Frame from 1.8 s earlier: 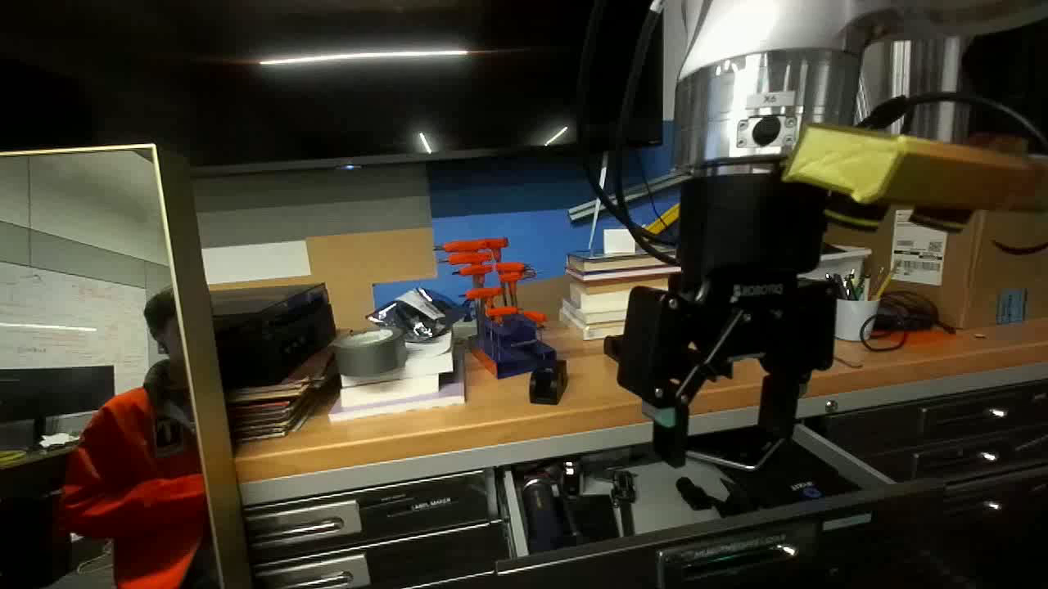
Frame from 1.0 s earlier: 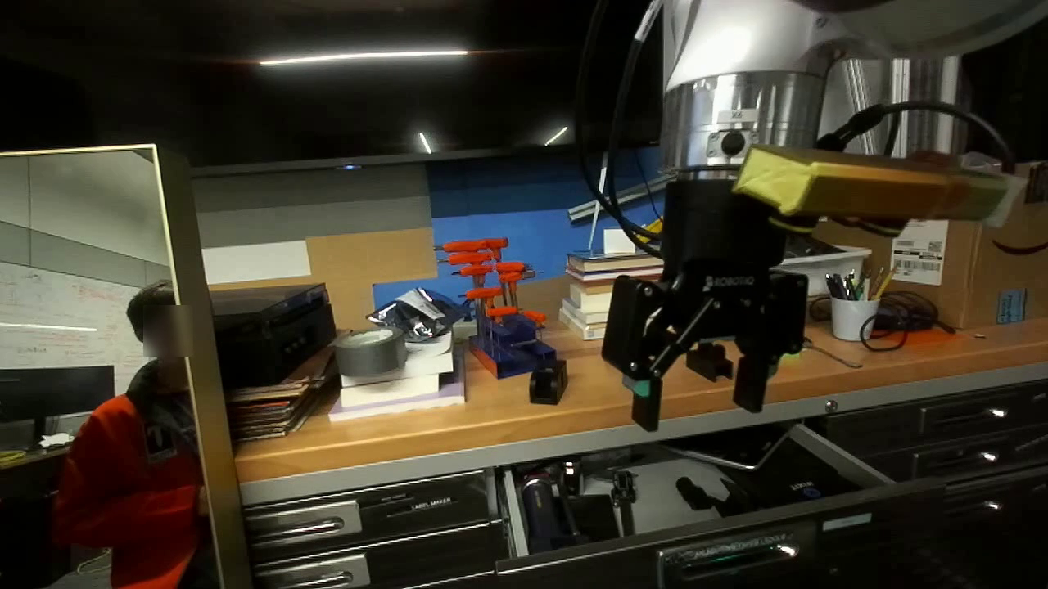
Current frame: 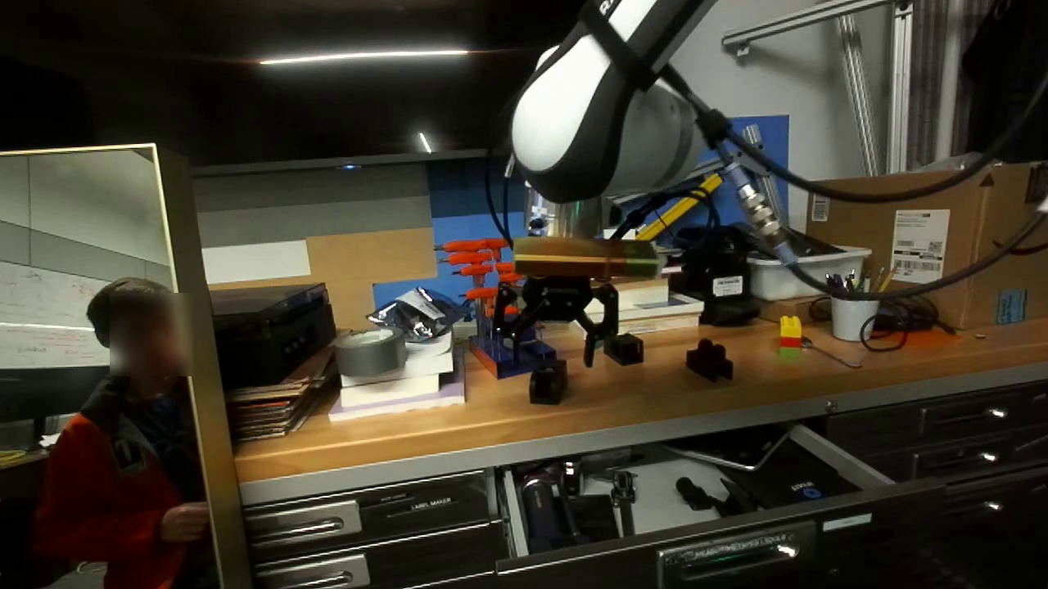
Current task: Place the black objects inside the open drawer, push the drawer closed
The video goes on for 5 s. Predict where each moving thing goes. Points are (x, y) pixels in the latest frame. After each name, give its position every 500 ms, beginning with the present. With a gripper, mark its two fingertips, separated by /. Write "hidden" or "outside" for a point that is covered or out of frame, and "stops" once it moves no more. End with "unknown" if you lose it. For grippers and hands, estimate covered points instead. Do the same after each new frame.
black plastic block: (549, 383) (549, 383) (549, 383) (549, 383) (556, 383) (591, 386) (625, 425) (640, 487) (637, 512) (637, 492) (662, 502)
gripper: (588, 362)/(521, 363) (558, 370)/(502, 366) (564, 379)/(514, 375) (568, 389)/(531, 389) (571, 390)/(544, 391) (611, 392)/(583, 394) (649, 411)/(617, 409) (661, 510)/(623, 508) (651, 514)/(615, 515) (651, 495)/(617, 497) (678, 509)/(646, 512)

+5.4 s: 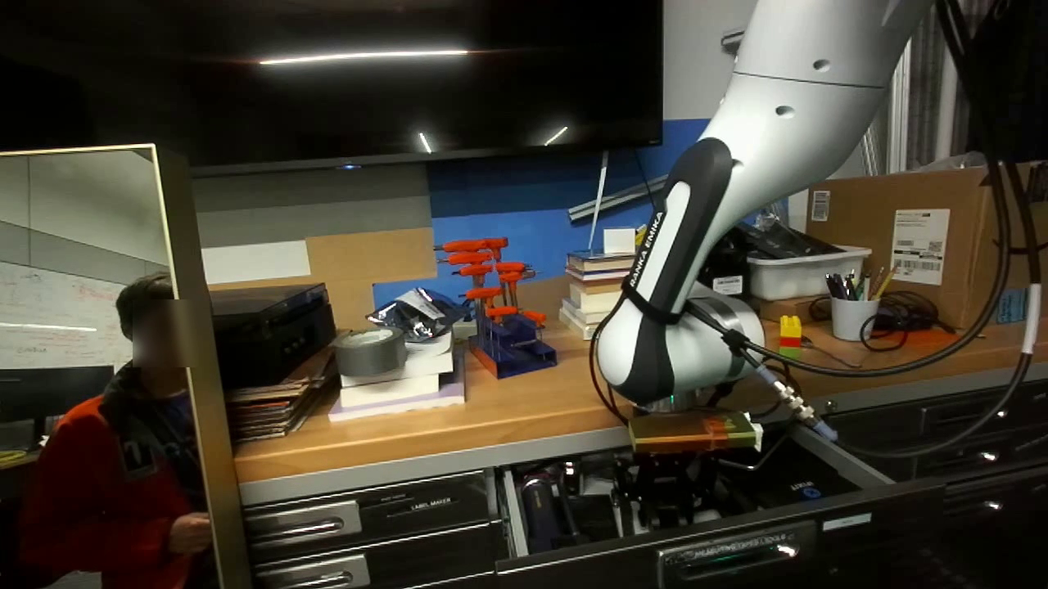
black lobed plastic bracket: hidden hidden (709, 360) (709, 360) (709, 360) (712, 360) (719, 360) (721, 364) (707, 383) (690, 434) (664, 479)
gripper: (686, 519)/(645, 522) (677, 480)/(618, 483) (665, 399)/(607, 401) (678, 337)/(624, 347) (722, 330)/(673, 346) (744, 347)/(696, 360) (746, 361)/(707, 366) (736, 370)/(715, 372) (716, 392)/(692, 392) (703, 454)/(676, 451) (670, 489)/(643, 485)

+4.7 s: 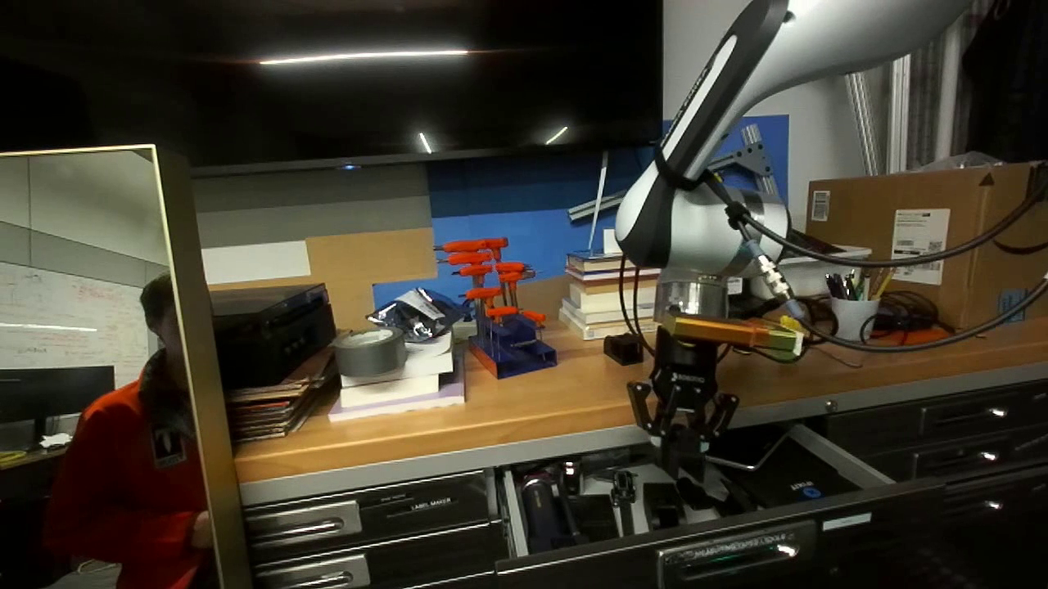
black plastic block: (663, 506) (663, 506) (674, 505) (685, 503) (693, 501) stops
black lobed plastic bracket: (683, 453) (655, 492) (648, 501) (646, 506) stops
gripper: (693, 469)/(665, 466) (660, 498)/(633, 494) (641, 521)/(615, 514) (648, 514)/(623, 510) (664, 513)/(637, 512) (675, 497)/(618, 496) (666, 436)/(604, 435) (649, 366)/(592, 369) (654, 327)/(604, 332) (665, 333)/(622, 342) (652, 337)/(611, 343)

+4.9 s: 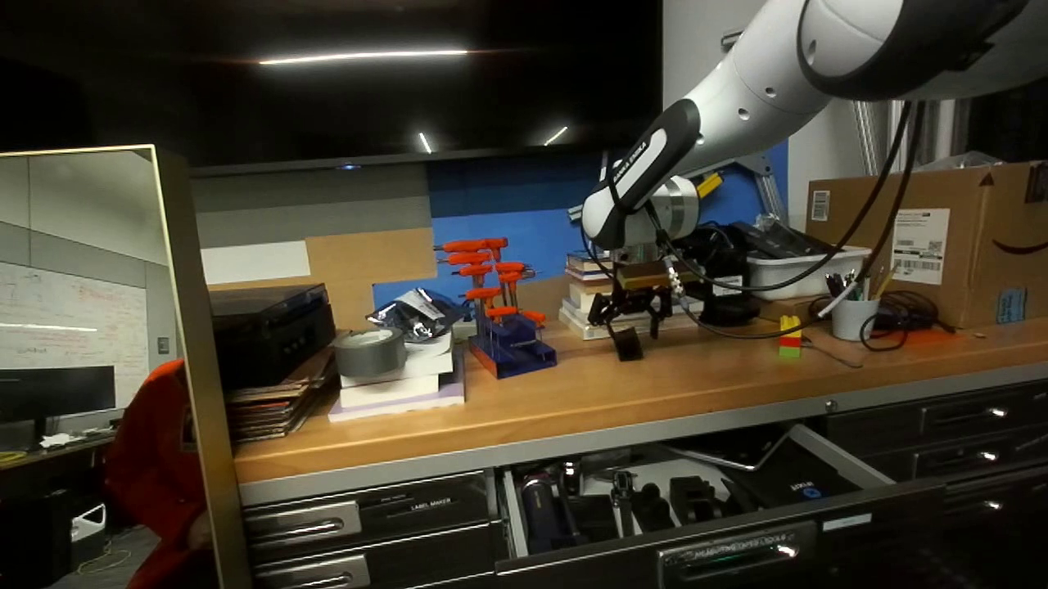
small black plastic block: (627, 344) (629, 344) (630, 344) (634, 345) (637, 354) (641, 373) (645, 407) (645, 444) (655, 442) (663, 457) hidden
gripper: (654, 336)/(614, 343) (651, 343)/(610, 349) (645, 353)/(619, 356) (647, 353)/(625, 356) (651, 363)/(627, 366) (659, 383)/(630, 385) (666, 423)/(631, 422) (660, 464)/(626, 452) (668, 452)/(638, 436) (669, 470)/(641, 449) (658, 482)/(636, 456)

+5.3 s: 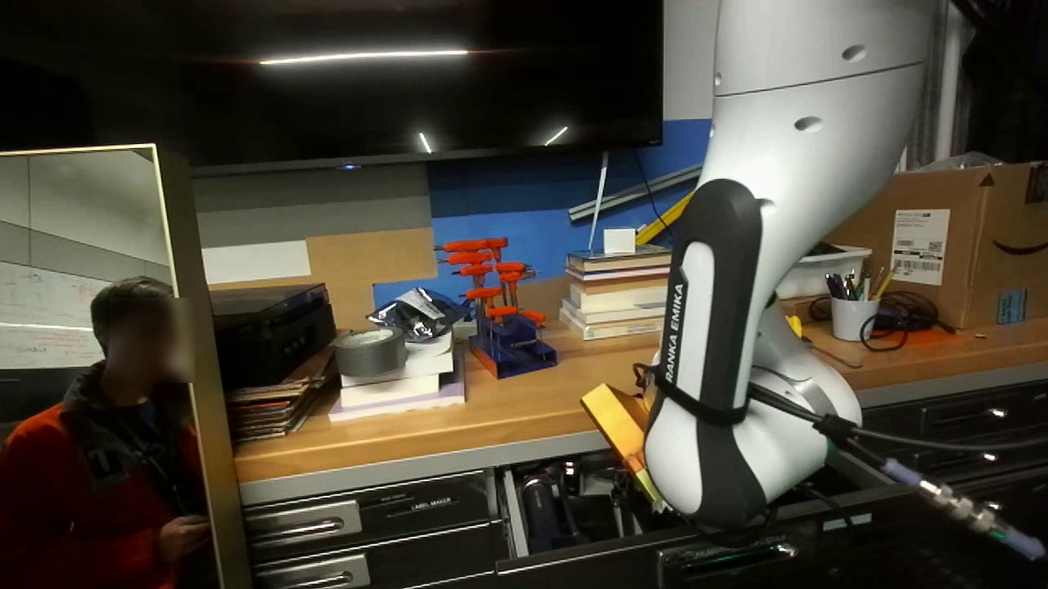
black lobed plastic bracket: (650, 509) hidden hidden (650, 509) (650, 509) hidden hidden (650, 512) (661, 528) (674, 547) (678, 554)
black metal drawer: (707, 506) (707, 506) (707, 506) (707, 506) (707, 506) (707, 506) (707, 506) (707, 506) (721, 515) (734, 523) (738, 526)
gripper: (657, 485)/(636, 458) (652, 486)/(633, 457) (644, 473)/(626, 445) (639, 469)/(621, 441) (646, 475)/(628, 449) (660, 491)/(630, 449) (675, 487)/(636, 440) (687, 468)/(639, 427) (761, 512)/(697, 471) (751, 464)/(686, 434) (791, 465)/(726, 443)

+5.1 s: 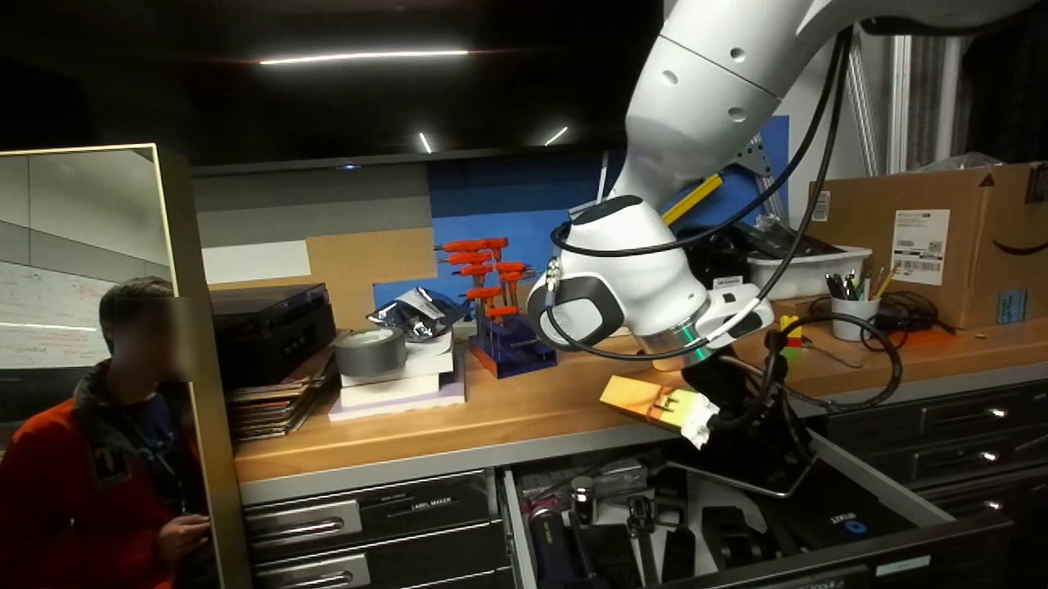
black plastic block: (729, 535) (729, 535) (729, 535) (729, 535) (710, 516) hidden hidden hidden hidden hidden hidden
black lobed plastic bracket: (678, 555) (678, 555) (678, 555) (678, 555) (665, 533) (648, 502) (635, 482) hidden hidden hidden hidden
black metal drawer: (739, 527) (739, 527) (739, 527) (739, 527) (723, 517) (702, 509) (686, 503) (679, 499) stops
gripper: (796, 471)/(731, 450) (825, 525)/(758, 501) (844, 566)/(774, 537) outside/(752, 574) outside/(713, 546) (720, 541)/(672, 492) (699, 520)/(653, 474) (687, 456)/(638, 418) (755, 443)/(690, 413) (817, 491)/(740, 464) (851, 557)/(770, 529)

